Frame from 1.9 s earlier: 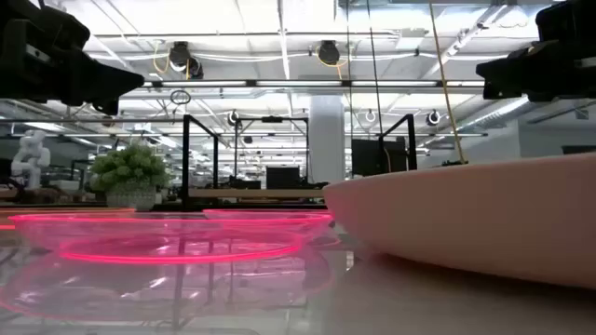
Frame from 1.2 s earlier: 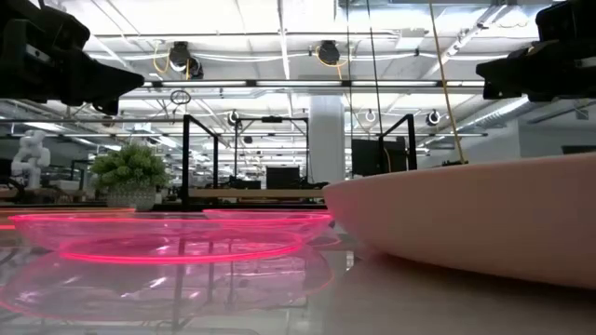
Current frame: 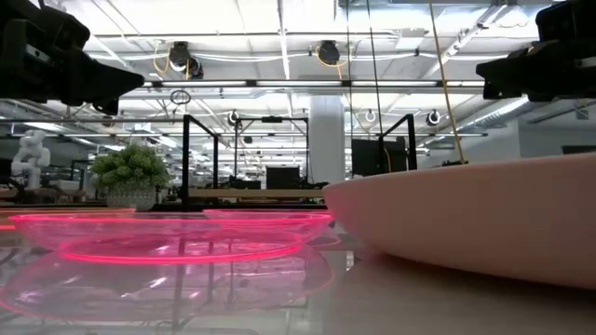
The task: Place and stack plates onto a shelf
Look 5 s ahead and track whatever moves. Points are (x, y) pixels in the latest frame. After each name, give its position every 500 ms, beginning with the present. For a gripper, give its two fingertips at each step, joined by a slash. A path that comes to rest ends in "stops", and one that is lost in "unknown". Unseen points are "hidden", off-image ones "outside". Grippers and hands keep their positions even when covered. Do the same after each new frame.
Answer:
robot's left gripper: (142, 83)/(141, 82) (142, 83)/(141, 82) (142, 83)/(141, 82) (142, 83)/(141, 82) (142, 83)/(141, 82) (142, 82)/(141, 82) (142, 82)/(141, 81) (141, 53)/(140, 52) outside (172, 2)/(171, 0) (204, 20)/(204, 18)
robot's right gripper: (479, 81)/(479, 81) (479, 81)/(479, 81) (479, 81)/(479, 81) (478, 73)/(478, 73) (463, 8)/(463, 8) outside outside (414, 15)/(414, 15) (415, 61)/(415, 61) (448, 97)/(448, 97) (509, 127)/(499, 132)

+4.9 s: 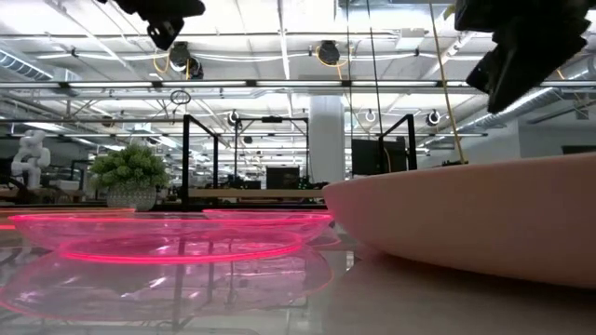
opaque pale pink plate: hidden hidden hidden hidden hidden (397, 139) (386, 126) (368, 104) (368, 110) (372, 118) (372, 120)
robot's left gripper: (203, 14)/(203, 12) (203, 15)/(202, 13) (200, 10)/(199, 8) (222, 2)/(221, 0) (235, 4)/(234, 2) (241, 9)/(237, 1) outside (299, 39)/(276, 33) (297, 81)/(285, 83) (302, 97)/(298, 99) (300, 95)/(300, 96)
robot's right gripper: (495, 116)/(490, 120) (563, 147)/(529, 155) (581, 207)/(541, 206) (564, 215)/(540, 213) (537, 211)/(536, 210) (482, 139)/(482, 139) (434, 81)/(434, 81) (429, 73)/(429, 73) stops

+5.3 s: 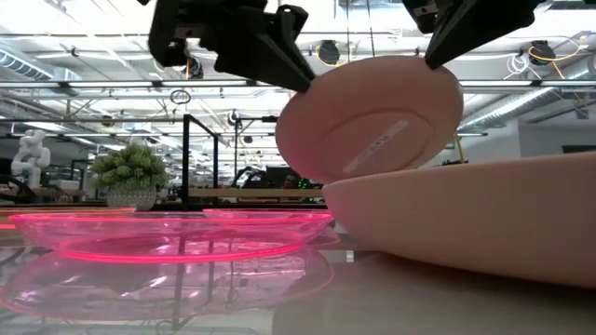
opaque pale pink plate: (369, 120) (377, 147) (385, 174) (392, 196) (397, 202) (395, 173) (386, 118) (382, 108) (379, 101) (346, 79) (312, 98)
transparent neon pink plate: (271, 221) (265, 221) (259, 221) (254, 221) (245, 221) (230, 221) stops
robot's left gripper: (314, 87)/(305, 90) (328, 113)/(315, 119) (325, 116)/(312, 121) (329, 111)/(317, 115) (332, 107)/(320, 112) (333, 108)/(322, 114) (324, 111)/(303, 126) (314, 116)/(312, 117) (316, 113)/(315, 114) (300, 85)/(299, 86) (297, 99)/(297, 100)
robot's right gripper: (427, 74)/(427, 74) (429, 75)/(429, 75) (479, 156)/(472, 155) (500, 216)/(471, 206) (479, 223)/(477, 222) (471, 174)/(470, 174) (466, 116)/(466, 116) (459, 105)/(451, 104) (436, 9)/(397, 28) outside outside

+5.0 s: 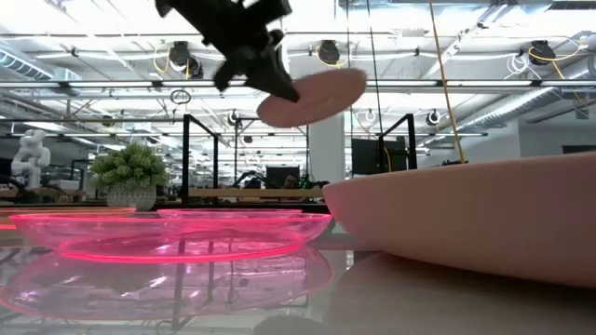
opaque pale pink plate: (312, 98) (275, 127) (258, 146) (248, 160) (243, 170) (245, 173) (249, 175) (249, 180) stops
robot's left gripper: (297, 99)/(297, 100) (274, 126)/(274, 127) (261, 140)/(262, 141) (255, 154)/(256, 155) (249, 167)/(249, 169) (253, 170)/(253, 171) (254, 172)/(255, 173) (255, 169)/(257, 172) (258, 136)/(258, 137) (179, 139)/(170, 140) (157, 143)/(144, 146)

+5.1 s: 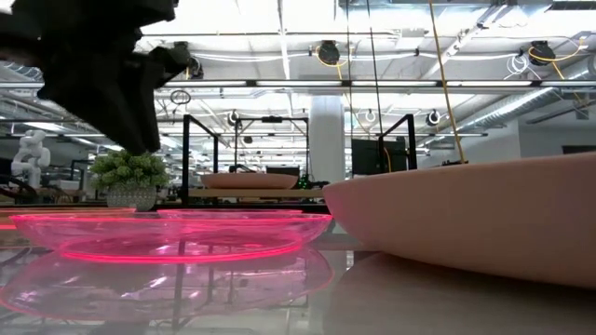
transparent neon pink plate: (230, 221) (230, 221) (230, 221) (230, 221) (231, 220) (238, 207) (258, 178) (269, 159) (278, 144) (287, 128) (295, 124)
robot's left gripper: (157, 151)/(143, 155) (152, 196)/(137, 203) (165, 202)/(151, 209) (179, 203)/(154, 220) (170, 214)/(159, 221) (173, 213)/(173, 214) (193, 185)/(193, 185) (211, 148)/(211, 148) (216, 131)/(216, 131) (215, 131)/(215, 131) (224, 133)/(224, 133)
robot's right gripper: outside outside outside outside outside outside outside/(398, 5) (389, 21)/(364, 27) (380, 115)/(359, 105) (364, 128)/(354, 122) (365, 128)/(362, 127)

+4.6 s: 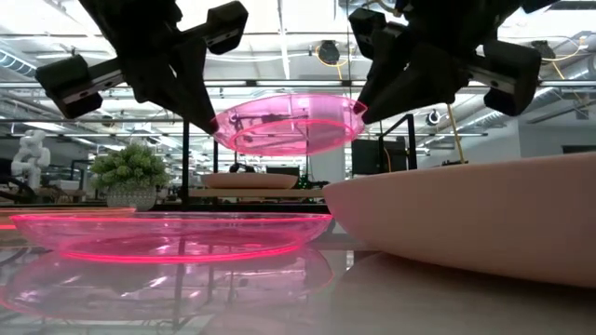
transparent neon pink plate: (289, 125) (296, 124) (304, 123) (311, 123) (307, 112) (305, 104) (313, 115) (328, 132) (343, 151) (347, 164) (348, 166)
robot's left gripper: (215, 132)/(215, 132) (230, 130)/(230, 130) (244, 119)/(241, 121) (266, 101)/(239, 120) (273, 14)/(267, 18) (233, 12)/outside (225, 36)/(229, 22) (221, 58)/(224, 43) (220, 58)/(223, 43) (221, 56)/(224, 40) (221, 55)/(224, 39)
robot's right gripper: (364, 130)/(355, 124) (364, 128)/(362, 127) (365, 129)/(365, 129) (358, 127)/(358, 127) (340, 112)/(340, 112) (329, 97)/(329, 97) (328, 111)/(328, 111) (338, 128)/(338, 128) (352, 150)/(352, 150) (352, 161)/(352, 161) (351, 160)/(351, 160)

